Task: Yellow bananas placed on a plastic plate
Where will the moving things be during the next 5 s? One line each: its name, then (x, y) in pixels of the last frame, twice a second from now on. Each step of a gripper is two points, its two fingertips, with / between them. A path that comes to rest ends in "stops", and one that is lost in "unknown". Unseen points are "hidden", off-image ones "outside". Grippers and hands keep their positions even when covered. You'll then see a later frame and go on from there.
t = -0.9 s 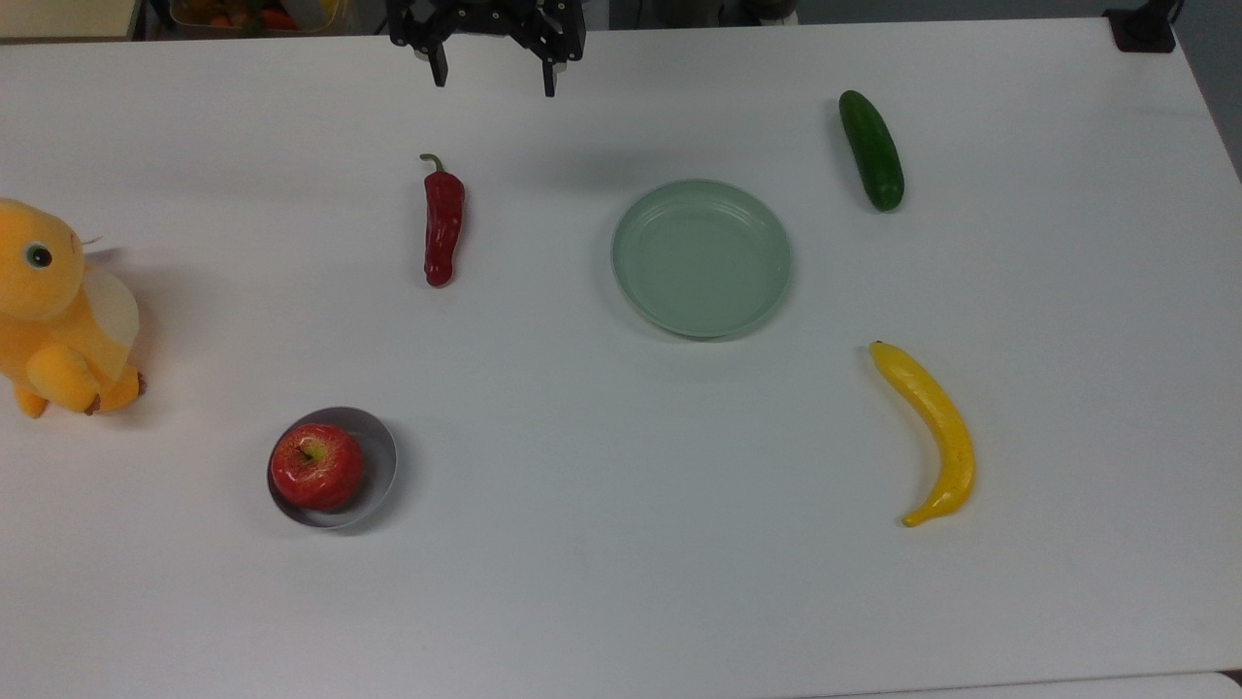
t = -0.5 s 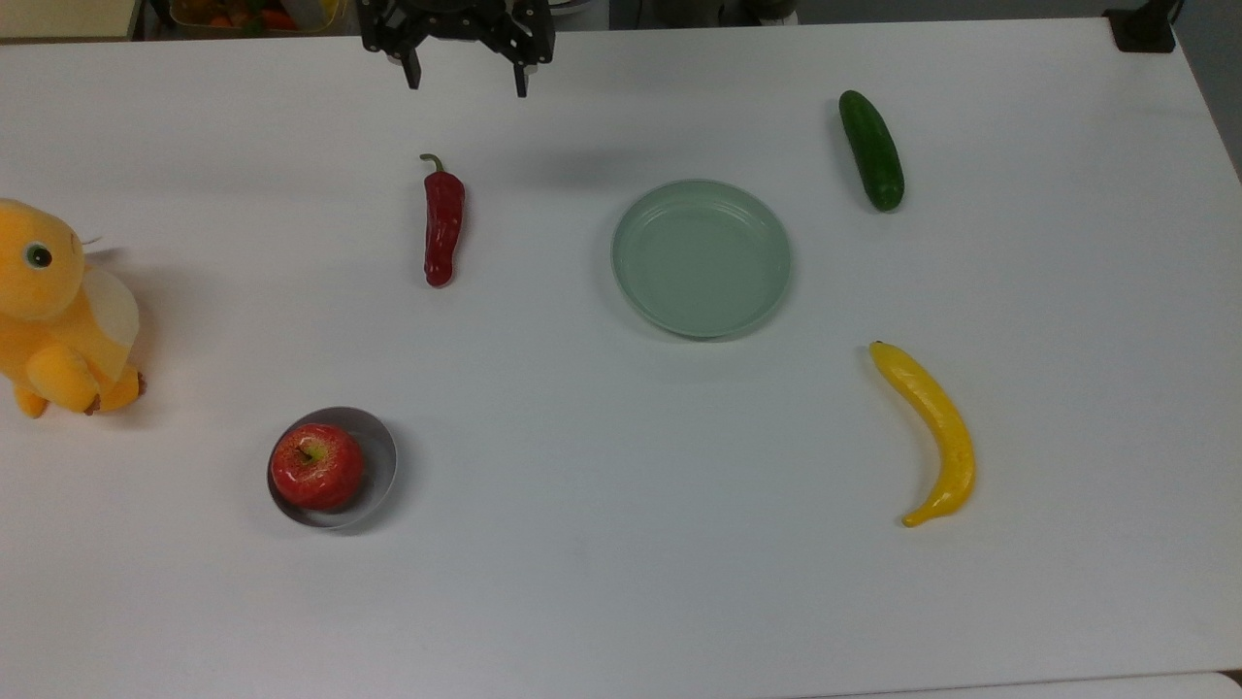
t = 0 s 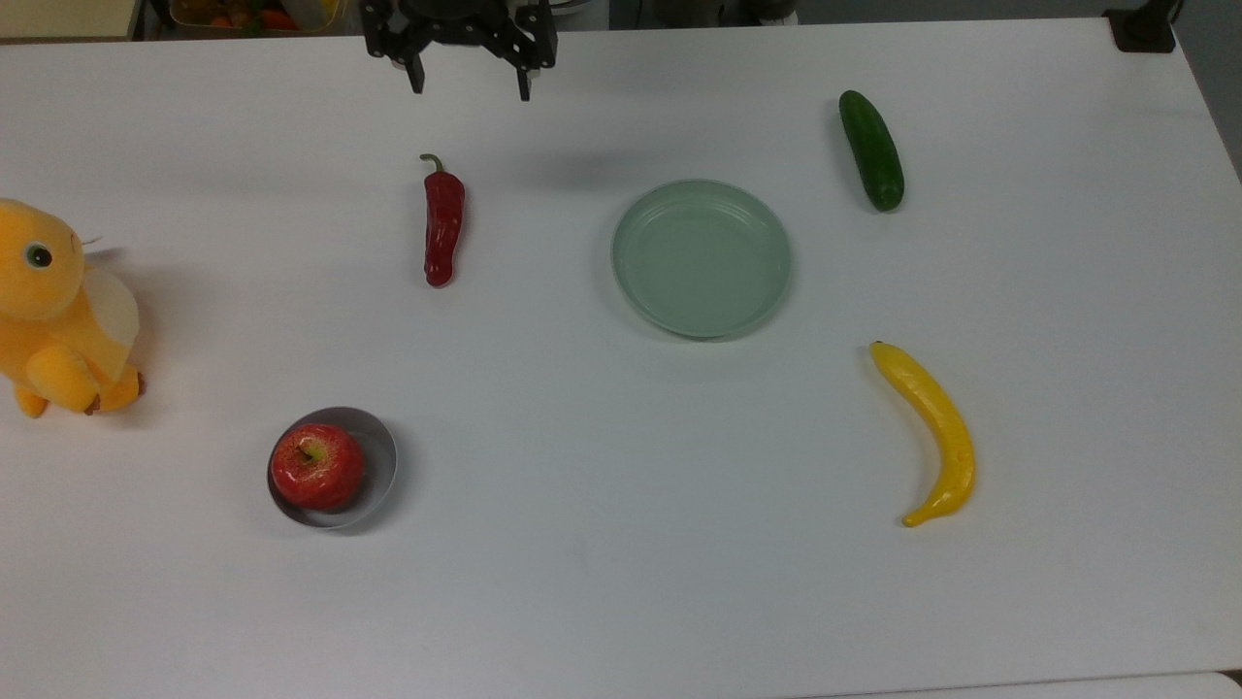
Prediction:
yellow banana: (937, 431) (937, 431) (937, 431) (937, 431) (937, 431) (937, 431) (907, 444) (882, 448) (822, 408) (762, 298) (716, 248)
gripper: (425, 87)/(522, 94) (507, 177)/(604, 183) (695, 266)/(797, 260) (857, 298)/(953, 286) (867, 369)/(953, 360) (871, 384)/(952, 375) (891, 396)/(928, 393) (893, 399)/(921, 397) (832, 368)/(865, 369) (777, 256)/(809, 259) (732, 197)/(761, 202)

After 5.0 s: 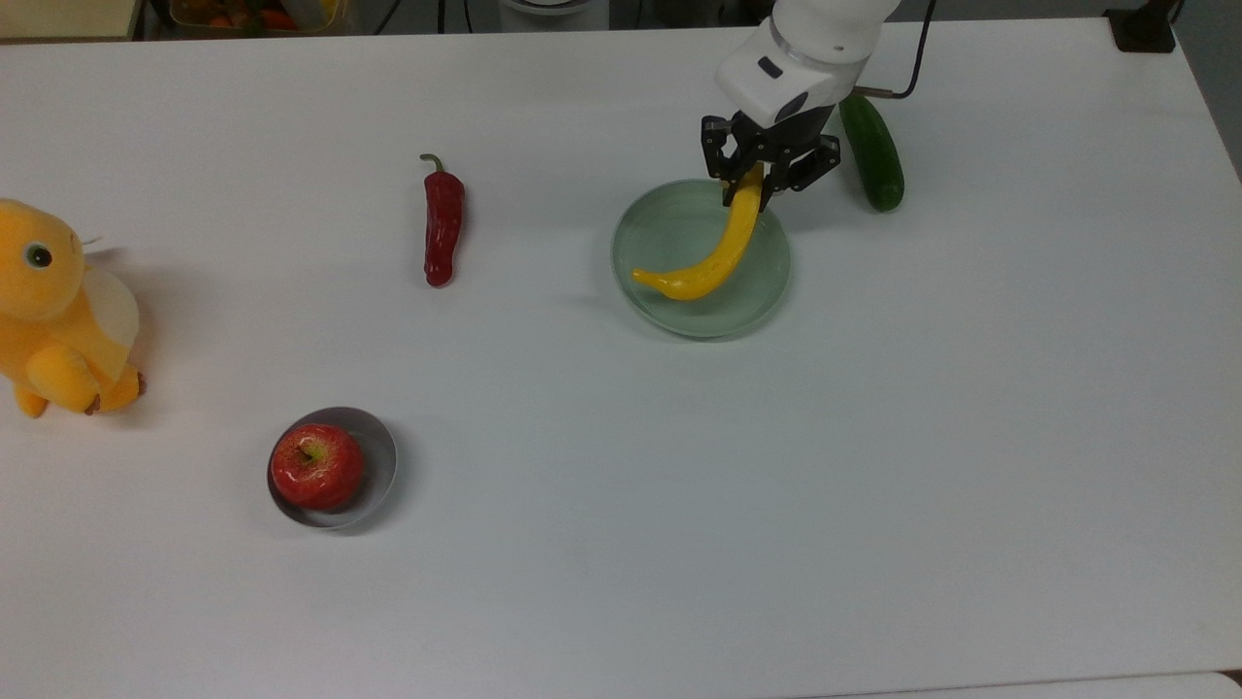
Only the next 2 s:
gripper: (731, 198)/(761, 203) (697, 191)/(778, 206) (659, 157)/(745, 168) (529, 119)/(625, 137) (522, 163)/(614, 180)

